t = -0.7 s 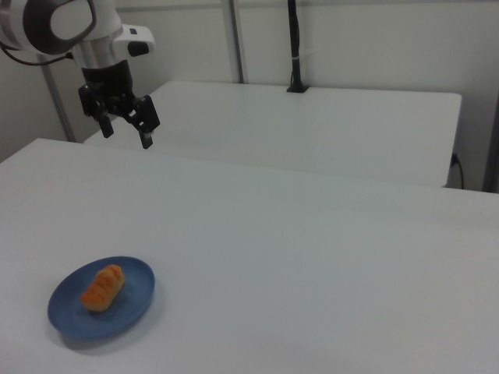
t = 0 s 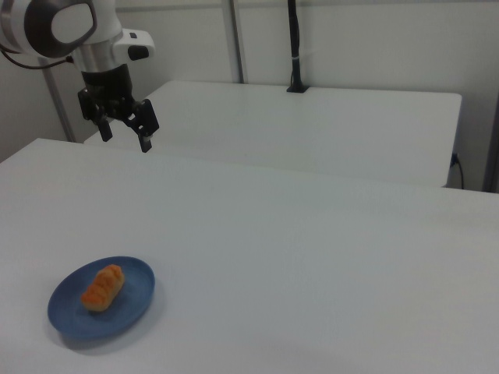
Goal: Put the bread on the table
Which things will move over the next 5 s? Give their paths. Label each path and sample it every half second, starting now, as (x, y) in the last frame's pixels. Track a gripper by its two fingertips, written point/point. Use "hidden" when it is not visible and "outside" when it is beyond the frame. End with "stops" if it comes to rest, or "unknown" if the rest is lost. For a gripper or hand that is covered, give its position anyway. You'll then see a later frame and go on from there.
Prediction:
golden bread roll: (103, 288) (103, 288) (103, 288) (103, 288) (103, 288) (103, 288) (103, 288) (102, 287) (112, 262) (131, 218) (169, 191)
gripper: (147, 150)/(112, 141) (140, 175)/(105, 166) (116, 221)/(80, 213) (102, 259)/(65, 251) (101, 284)/(63, 279) (117, 289)/(80, 287) (121, 291)/(88, 289) (115, 293)/(97, 292) (115, 283)/(99, 282) (141, 224)/(125, 224) (176, 190)/(160, 189)

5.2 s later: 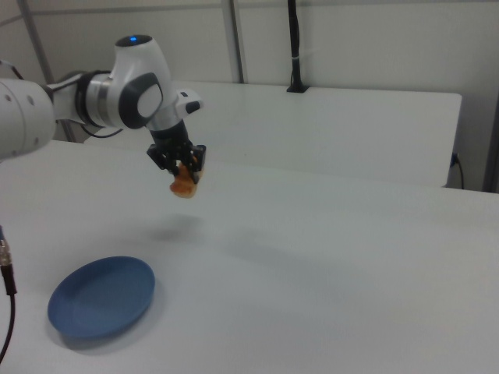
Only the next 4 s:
golden bread roll: (187, 178) (193, 187) (200, 195) (204, 200) stops
gripper: (194, 182)/(179, 182) (210, 195)/(196, 195) (211, 199)/(197, 199) (214, 201)/(196, 200) (220, 190)/(190, 189) (208, 165)/(175, 163) (167, 135)/(136, 125) (130, 140)/(101, 128) (113, 153)/(81, 143)

